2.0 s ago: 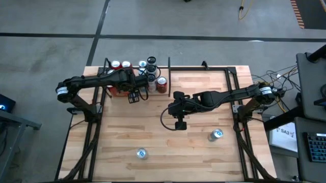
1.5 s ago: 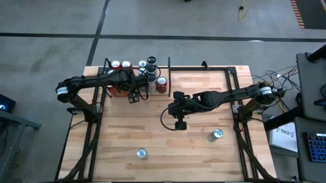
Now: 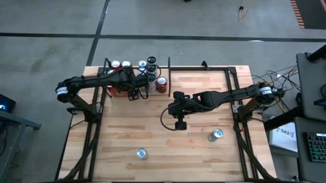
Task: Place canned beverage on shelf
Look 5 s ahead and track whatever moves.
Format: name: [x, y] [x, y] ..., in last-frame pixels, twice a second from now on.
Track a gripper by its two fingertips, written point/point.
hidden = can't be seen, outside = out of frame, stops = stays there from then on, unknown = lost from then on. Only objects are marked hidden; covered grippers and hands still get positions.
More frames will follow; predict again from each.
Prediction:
robot's left gripper: [131, 77]/[134, 87] [131, 76]/[134, 86] [131, 92]/[131, 93] [132, 89]/[132, 89] [133, 88]/[133, 88] [136, 86]/[136, 86] [134, 78]/[134, 78] [132, 80]/[132, 80] [133, 82]/[133, 82] [134, 81]/[134, 81] [136, 77]/[136, 77]
robot's right gripper: [169, 113]/[169, 113] [167, 112]/[167, 112] [162, 110]/[162, 110] [160, 108]/[160, 108] [160, 105]/[160, 105] stops

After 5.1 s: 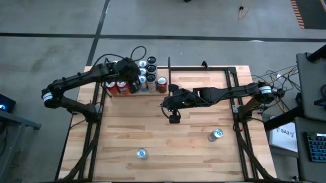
robot's left gripper: [138, 77]/[138, 77] [141, 79]/[141, 79] [140, 79]/[140, 79] [141, 79]/[141, 79] [142, 79]/[142, 79] [142, 79]/[142, 79] [142, 82]/[142, 82] [142, 82]/[142, 82] [137, 79]/[137, 79] [142, 87]/[142, 87] [142, 95]/[142, 95]
robot's right gripper: [160, 105]/[160, 105] [161, 105]/[161, 105] [161, 106]/[160, 105] [160, 105]/[160, 105] [160, 105]/[160, 105] [161, 106]/[161, 105] [161, 106]/[161, 105] [161, 106]/[161, 105] [161, 106]/[161, 106] [161, 106]/[161, 106] [174, 115]/[174, 115]

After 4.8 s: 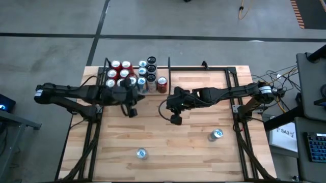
slim blue and silver can: [215, 135] [215, 135] [215, 135] [215, 135] [215, 135] hidden hidden hidden hidden hidden [163, 108]
robot's left gripper: [145, 96]/[145, 96] [141, 95]/[141, 95] [141, 95]/[141, 95] [141, 95]/[141, 95] [142, 95]/[142, 95] [141, 95]/[141, 95] [141, 95]/[141, 95] [141, 95]/[141, 95] [142, 97]/[142, 97] [149, 105]/[149, 106] [148, 106]/[148, 108]
robot's right gripper: [166, 108]/[166, 108] [187, 127]/[187, 127] [206, 134]/[206, 134] [216, 129]/[216, 129] [219, 128]/[221, 127] [215, 134]/[226, 128] [214, 137]/[225, 129] [211, 139]/[221, 132] [209, 138]/[215, 133] [187, 125]/[191, 119] [166, 111]/[168, 104]

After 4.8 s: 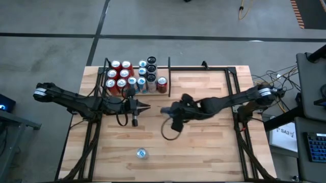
slim blue and silver can: [167, 110] [157, 104] [147, 98] [143, 97] [141, 97] [139, 93] [131, 85] [126, 83] [123, 83] [124, 82] [126, 80]
robot's left gripper: [150, 106]/[150, 107] [145, 104]/[146, 111] [142, 95]/[145, 106] [143, 95]/[146, 106] [143, 94]/[146, 101] [137, 85]/[140, 92] [131, 76]/[135, 84] [126, 72]/[130, 79] [125, 75]/[129, 83] [128, 74]/[131, 82] [130, 74]/[134, 82]
robot's right gripper: [171, 115]/[174, 108] [159, 108]/[161, 100] [151, 101]/[153, 94] [145, 103]/[147, 96] [144, 104]/[145, 97] [140, 101]/[140, 86] [134, 82]/[134, 67] [130, 84]/[129, 70] [125, 88]/[126, 73] [121, 88]/[122, 72] [121, 83]/[122, 72]

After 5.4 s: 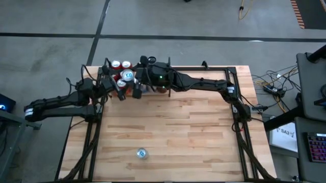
slim blue and silver can: [128, 78] [134, 58] [135, 55] [134, 59] [134, 62] [134, 64] [134, 65] [134, 67] stops
robot's left gripper: [126, 68]/[133, 80] [115, 62]/[125, 72] [111, 61]/[121, 70] stops
robot's right gripper: [122, 78]/[124, 69] [127, 57]/[131, 50] [128, 53]/[132, 47] [127, 57]/[131, 51] [128, 59]/[132, 53] [127, 60]/[131, 54] [127, 63]/[131, 57] [128, 64]/[131, 58] [128, 64]/[132, 59] stops

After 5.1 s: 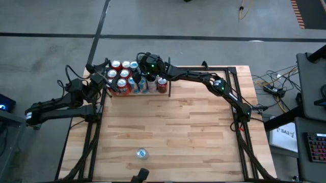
robot's left gripper: [111, 61]/[121, 70] [111, 61]/[121, 70] [111, 61]/[121, 70] [111, 61]/[121, 70] [111, 61]/[121, 70] [112, 61]/[122, 71] [128, 59]/[136, 69] [129, 46]/[136, 52] [127, 43]/[133, 47] [129, 49]/[135, 50] [132, 53]/[138, 54]
robot's right gripper: [129, 67]/[133, 60] [129, 68]/[133, 61] [129, 68]/[133, 61] [129, 68]/[134, 60] [130, 72]/[134, 63] [137, 70]/[140, 61] [164, 55]/[167, 45] [177, 41]/[181, 33] [186, 32]/[190, 27] [191, 28]/[196, 26] [191, 30]/[196, 27]

